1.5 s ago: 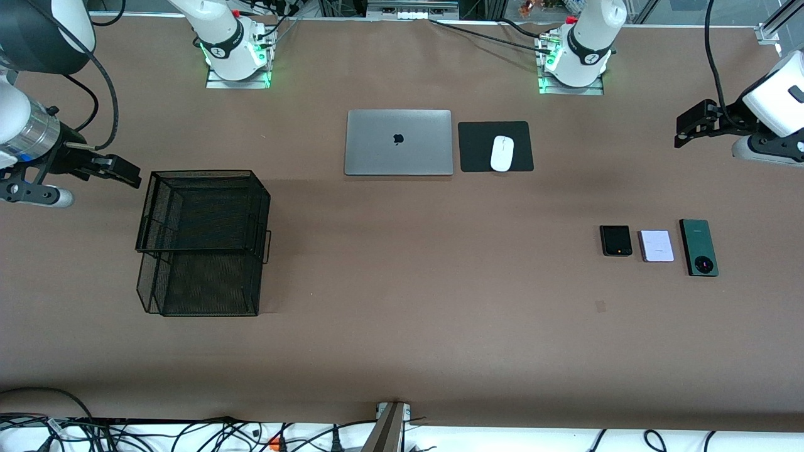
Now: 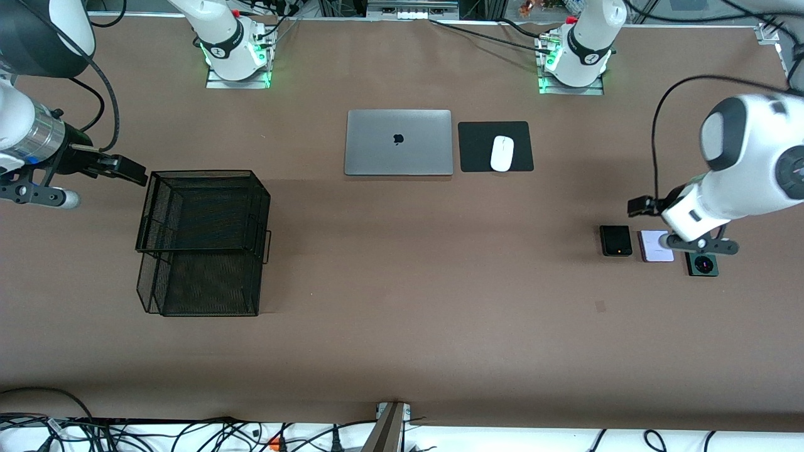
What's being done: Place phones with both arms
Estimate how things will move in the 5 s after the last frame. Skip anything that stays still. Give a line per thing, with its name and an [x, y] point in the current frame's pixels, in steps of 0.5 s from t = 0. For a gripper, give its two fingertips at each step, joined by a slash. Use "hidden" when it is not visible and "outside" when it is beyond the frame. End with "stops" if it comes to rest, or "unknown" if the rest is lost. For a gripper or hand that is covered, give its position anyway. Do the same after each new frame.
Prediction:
black folded phone: [616, 240] [616, 240] [616, 240] [615, 240] [612, 241] [574, 243] [520, 245] [467, 248] hidden [402, 247] [402, 247]
robot's left gripper: [632, 213]/[671, 217] [615, 230]/[650, 233] [609, 238]/[643, 240] [605, 241]/[637, 242] [598, 244]/[627, 242] [600, 246]/[626, 243] [581, 259]/[609, 256] [478, 259]/[506, 257] [400, 252]/[428, 251] [388, 249]/[416, 247] [401, 260]/[435, 255]

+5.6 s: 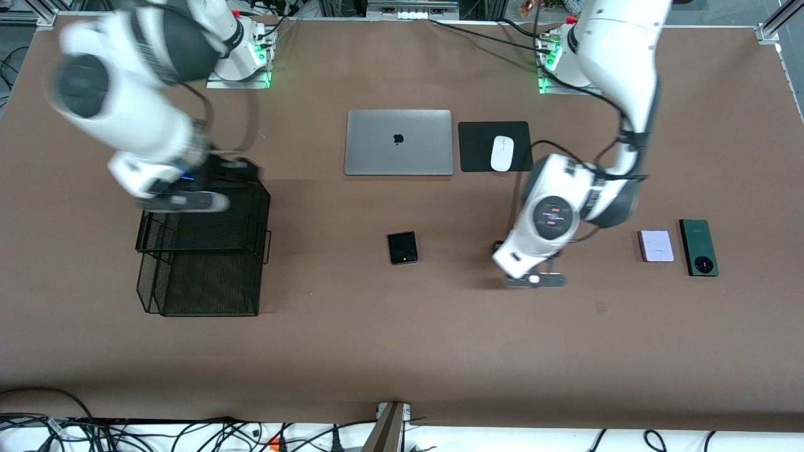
black folded phone: [402, 247] [402, 247] [402, 247] [402, 247] [402, 247] [402, 247] [346, 245] [278, 241] [220, 237] [205, 231] [190, 225]
robot's left gripper: [501, 254]/[536, 255] [598, 248]/[636, 255] [641, 245]/[678, 250] [648, 240]/[682, 240] [645, 239]/[678, 239] [635, 243]/[667, 242] [637, 244]/[669, 245] [639, 244]/[670, 245] [643, 249]/[670, 249] [623, 266]/[652, 268] [517, 261]/[546, 261]
robot's right gripper: [207, 185]/[249, 185] [343, 228]/[379, 223] [380, 250]/[413, 245] [384, 251]/[416, 244] [387, 250]/[418, 242] [386, 250]/[417, 241] [387, 252]/[413, 245] [294, 259]/[328, 259] [182, 236]/[217, 236] [167, 212]/[198, 212] [161, 210]/[191, 211]

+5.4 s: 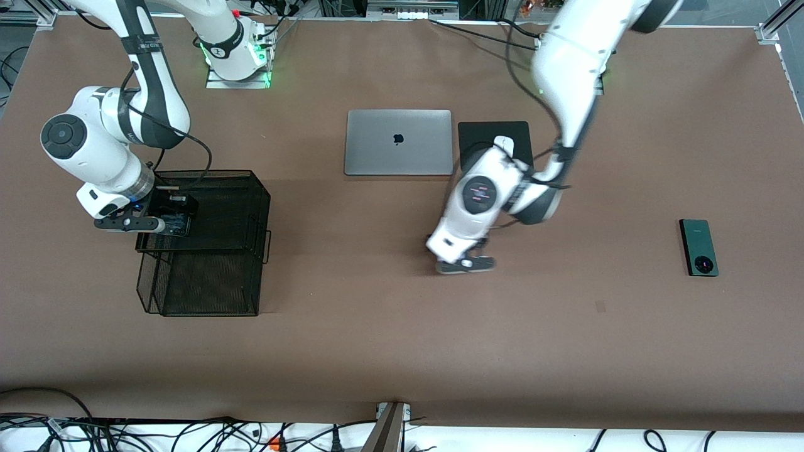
robot's left gripper: [435, 250]/[463, 248] [397, 239]/[424, 239] [390, 240]/[422, 238] [425, 249]/[459, 246] [493, 248]/[529, 247] [586, 245]/[625, 249] [673, 244]/[714, 252] [707, 238]/[746, 247] [701, 239]/[735, 245] [695, 247]/[728, 250] [686, 250]/[717, 248]
robot's right gripper: [161, 215]/[192, 216] [152, 220]/[188, 221] [147, 212]/[184, 213] [147, 203]/[185, 205] [271, 208]/[310, 211] [368, 240]/[403, 240] [380, 245]/[413, 244] [385, 240]/[417, 238] stops

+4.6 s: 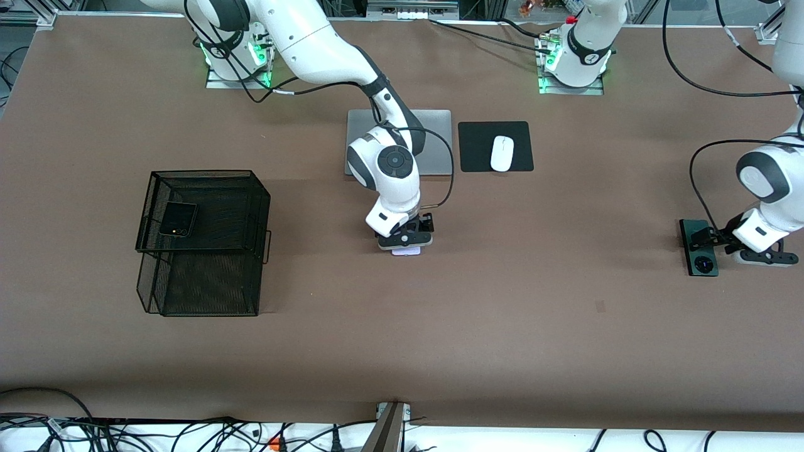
lilac folded phone: [406, 239] [393, 251] [298, 255] [212, 272] [190, 281] [201, 281] stops
dark green phone: [699, 247] [699, 247] [699, 248] [697, 250] [672, 259] [634, 271] [548, 263] [460, 255] [422, 251] [414, 250] [406, 249]
robot's left gripper: [693, 248]/[726, 250] [686, 250]/[716, 248] [684, 252]/[714, 248] [687, 253]/[712, 249] [677, 260]/[701, 256] [619, 275]/[645, 270] [521, 262]/[549, 259] [436, 251]/[464, 246] [399, 252]/[426, 247] [391, 249]/[421, 244] [405, 262]/[438, 254]
robot's right gripper: [390, 240]/[421, 237] [386, 247]/[414, 245] [287, 249]/[323, 251] [173, 265]/[209, 265] [183, 278]/[214, 278] [189, 274]/[218, 276] [183, 277]/[216, 279] [169, 263]/[204, 265] [167, 237]/[205, 241] [167, 233]/[207, 236] [176, 231]/[216, 236]

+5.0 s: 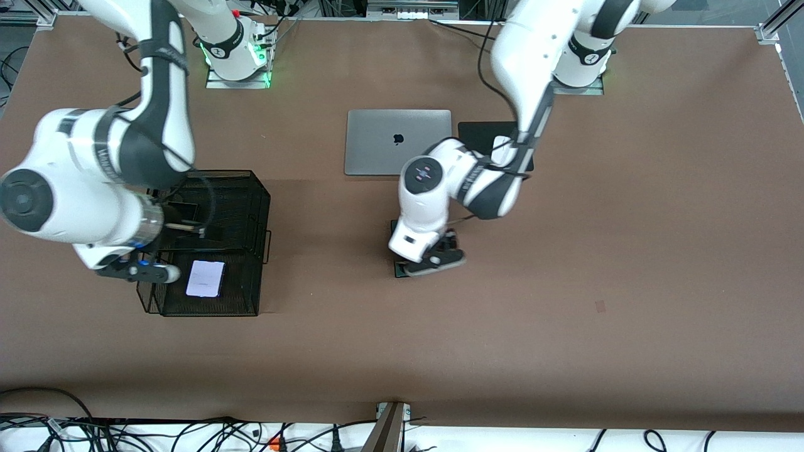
dark green phone: [406, 249] [406, 249] [406, 249] [406, 249] [406, 249] [406, 249] [407, 249] [398, 254] [376, 263] [289, 256] [220, 228]
robot's left gripper: [408, 262]/[441, 254] [500, 269]/[537, 260] [609, 248]/[654, 247] [672, 193]/[724, 199] [695, 142]/[749, 151] [709, 142]/[763, 149] [702, 146]/[757, 154] [688, 151]/[742, 159] [693, 150]/[748, 157] [700, 147]/[755, 153] [699, 145]/[755, 151]
robot's right gripper: [178, 230]/[218, 235] [273, 229]/[312, 233] [373, 239]/[407, 239] [388, 240]/[421, 237] [389, 243]/[421, 238] [390, 243]/[422, 238] [391, 244]/[421, 238] [394, 244]/[420, 239] [361, 257]/[391, 255] [270, 248]/[305, 247] [200, 220]/[235, 218]

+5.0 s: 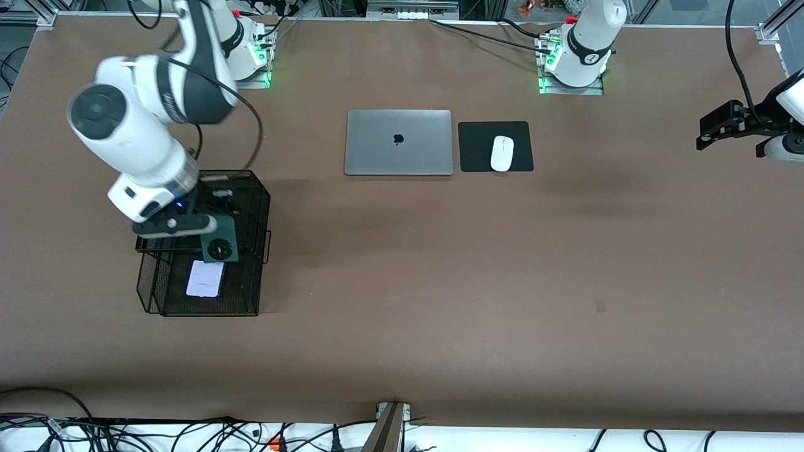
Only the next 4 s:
dark green phone: [217, 227] [214, 212] [210, 214] [211, 218] [214, 217] [216, 214] stops
robot's right gripper: [199, 219]/[234, 216] [201, 194]/[231, 193] [193, 207]/[223, 208] [197, 208]/[226, 211] [202, 208]/[230, 212] [197, 211]/[231, 216] [187, 196]/[224, 199] [131, 164]/[176, 169] [118, 180]/[165, 184]

